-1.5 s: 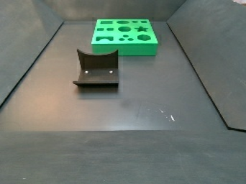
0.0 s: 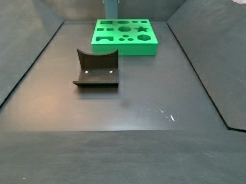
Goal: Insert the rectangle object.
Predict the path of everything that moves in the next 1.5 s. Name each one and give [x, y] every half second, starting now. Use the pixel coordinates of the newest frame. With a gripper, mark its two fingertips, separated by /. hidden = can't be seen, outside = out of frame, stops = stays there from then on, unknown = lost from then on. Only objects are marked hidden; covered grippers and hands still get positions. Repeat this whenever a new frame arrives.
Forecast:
blue rectangular peg: [111, 7] [107, 9] [105, 10] [107, 12]
robot gripper: [104, 3]/[118, 3] [100, 5]/[115, 5] [97, 7]/[112, 7] [100, 10]/[115, 10]

